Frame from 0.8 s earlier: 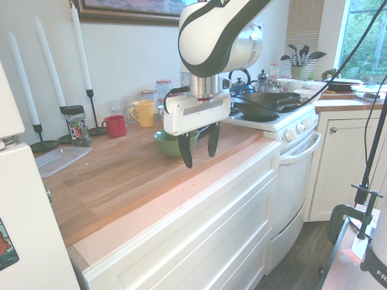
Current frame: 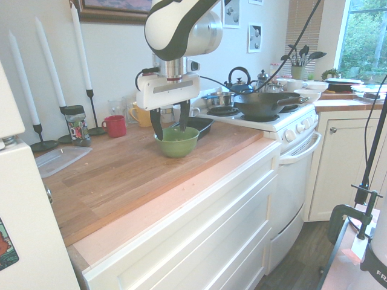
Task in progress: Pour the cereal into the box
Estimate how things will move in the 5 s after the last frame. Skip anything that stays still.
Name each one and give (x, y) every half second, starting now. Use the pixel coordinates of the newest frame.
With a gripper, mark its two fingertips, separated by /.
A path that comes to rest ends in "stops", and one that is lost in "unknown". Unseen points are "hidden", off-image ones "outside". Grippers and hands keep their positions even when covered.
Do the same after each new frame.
green bowl: (177, 142) (177, 142) (177, 142) (177, 142) (177, 142) (176, 142) (175, 142) (171, 129) (170, 113) (172, 109) (168, 114)
gripper: (181, 129)/(161, 137) (170, 131)/(150, 140) (161, 137)/(141, 146) (165, 147)/(145, 156) (169, 150)/(152, 157) (167, 152)/(160, 155) (164, 150)/(162, 151) (152, 131)/(151, 131) (155, 105)/(154, 105) stops

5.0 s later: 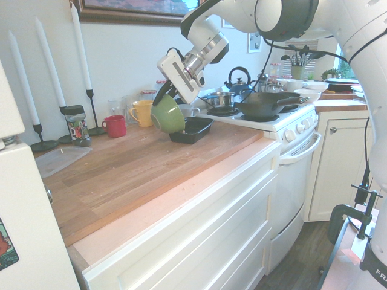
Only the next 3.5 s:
green bowl: (168, 114) (166, 111) (171, 109) (169, 99) (161, 107) (156, 128) (159, 143) (152, 153)
gripper: (157, 106)/(157, 105) (156, 100)/(155, 99) (166, 96)/(166, 95) (168, 93)/(167, 92) (144, 95)/(143, 95) (141, 133)/(140, 133) (144, 151)/(143, 152) (138, 164)/(138, 165)

